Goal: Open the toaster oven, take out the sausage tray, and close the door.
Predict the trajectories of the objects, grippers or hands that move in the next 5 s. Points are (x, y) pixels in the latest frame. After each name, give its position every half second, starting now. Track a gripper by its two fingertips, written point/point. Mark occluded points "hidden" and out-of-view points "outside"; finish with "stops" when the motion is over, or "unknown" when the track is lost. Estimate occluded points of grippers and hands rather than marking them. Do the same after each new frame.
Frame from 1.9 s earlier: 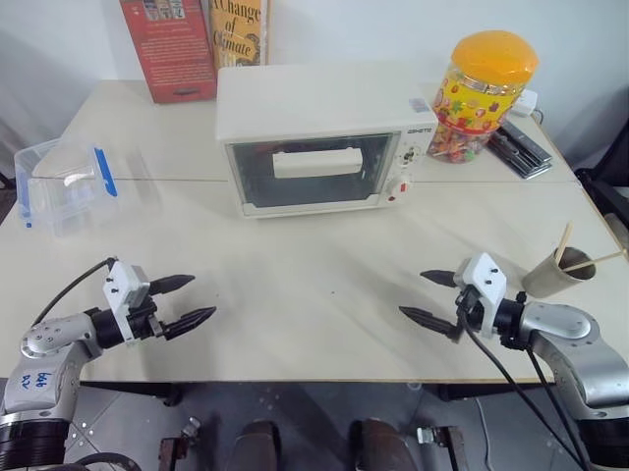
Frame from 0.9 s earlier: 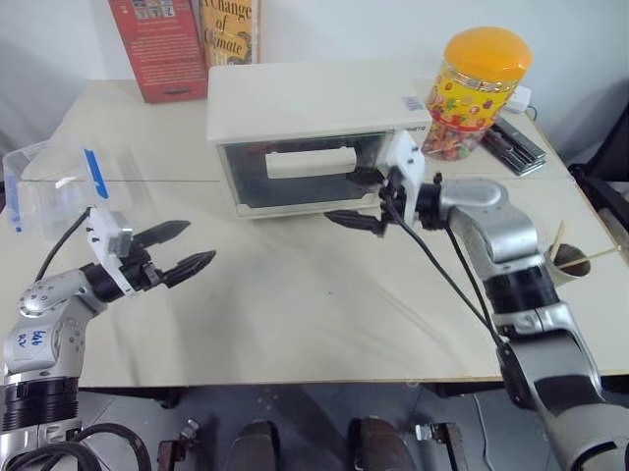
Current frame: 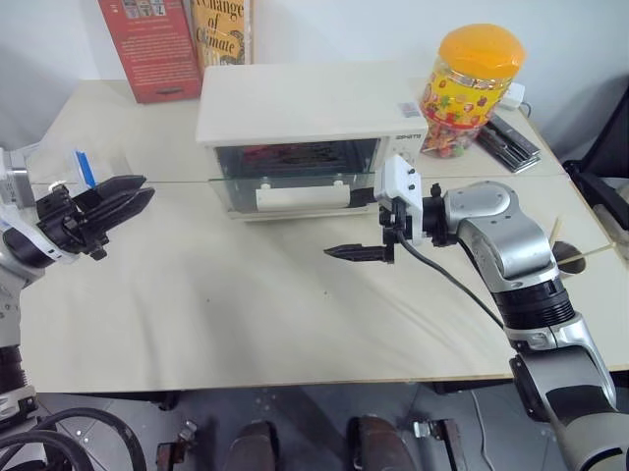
glass toaster oven door with white handle: (296, 195) (301, 200) (301, 214) (299, 242) (297, 250) (293, 249) (289, 249) (282, 246) (280, 245) (280, 245) (288, 245)
metal baking tray: (294, 157) (298, 157) (297, 157) (294, 157) (293, 157) (287, 157) (281, 156) (278, 169) (277, 187) (279, 196) (275, 211)
red sausage: (261, 147) (264, 147) (264, 147) (261, 147) (260, 147) (256, 146) (251, 146) (253, 154) (252, 173) (250, 187) (263, 224)
left gripper: (146, 178)/(155, 190) (215, 173)/(218, 177) (245, 194)/(247, 198) (255, 241)/(253, 244) (251, 248)/(250, 252) (232, 207)/(245, 217) (214, 166)/(239, 183) (209, 144)/(239, 163) (210, 146)/(234, 168) (182, 168)/(207, 188) (202, 217)/(201, 230)
right gripper: (332, 199)/(323, 251) (334, 208)/(324, 259) (363, 228)/(355, 273) (371, 204)/(358, 252) (307, 181)/(293, 225) (301, 176)/(294, 204) (295, 171)/(295, 184) (295, 183)/(297, 190) (297, 206)/(299, 213) (302, 217)/(305, 224) (303, 231)/(307, 237)

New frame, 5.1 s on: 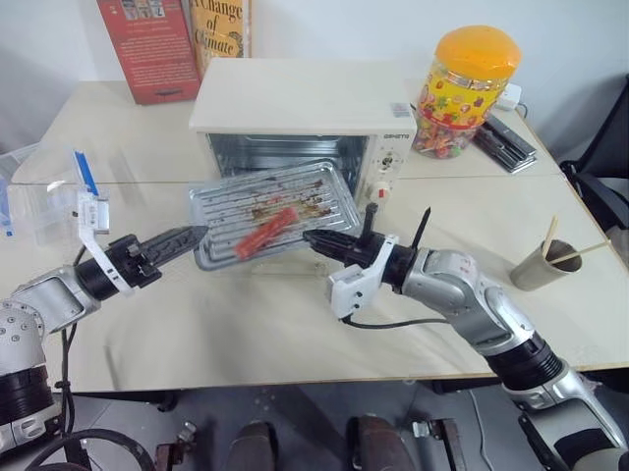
glass toaster oven door with white handle: (290, 245) (290, 245) (290, 245) (294, 245) (294, 245) (294, 245) (294, 244) (292, 236) (284, 213) (281, 181) (288, 172)
metal baking tray: (274, 214) (262, 236) (266, 248) (265, 258) (261, 248) (249, 248) (217, 251) (166, 270) (119, 279) (111, 289) (171, 287)
red sausage: (266, 233) (266, 262) (274, 275) (282, 288) (282, 271) (276, 266) (253, 262) (208, 273) (168, 277) (160, 285) (209, 290)
left gripper: (208, 228)/(201, 239) (227, 237)/(220, 249) (229, 243)/(225, 248) (237, 253)/(234, 257) (233, 246)/(230, 250) (222, 252)/(220, 256) (193, 263)/(192, 267) (144, 290)/(143, 295) (100, 306)/(101, 309) (91, 317)/(93, 321) (148, 304)/(149, 308)
right gripper: (303, 234)/(307, 240) (299, 252)/(304, 258) (304, 263)/(309, 269) (305, 239)/(311, 287) (340, 227)/(342, 279) (363, 256)/(365, 277) (364, 272)/(365, 275) (339, 263)/(340, 266) (335, 232)/(336, 235) (333, 206)/(334, 210) (356, 212)/(355, 229)

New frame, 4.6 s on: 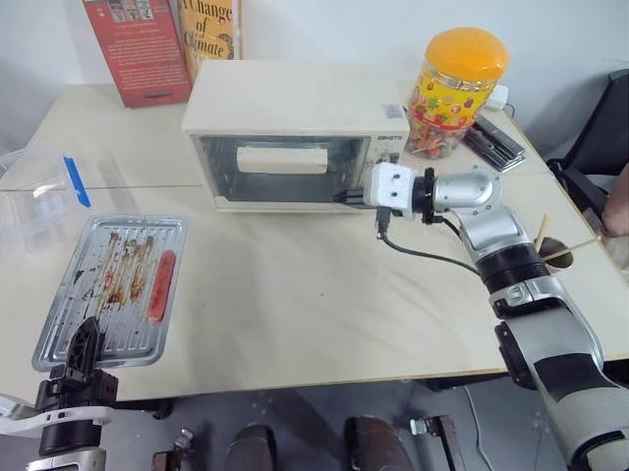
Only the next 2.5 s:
glass toaster oven door with white handle: (282, 173) (289, 172) (296, 171) (309, 170) (308, 170) (295, 169)
metal baking tray: (113, 289) (186, 287) (258, 284) (309, 279) (310, 273) (304, 272)
red sausage: (161, 286) (221, 292) (280, 298) (322, 299) (327, 291) (318, 291)
left gripper: (93, 317)/(95, 321) (162, 301)/(162, 305) (230, 284)/(228, 288) (280, 266)/(276, 270) (276, 249)/(268, 257) (217, 266)/(213, 270)
right gripper: (331, 196)/(332, 200) (362, 216)/(361, 236) (393, 236)/(390, 272) (416, 245)/(409, 290) (420, 243)/(411, 287) (425, 239)/(416, 284)

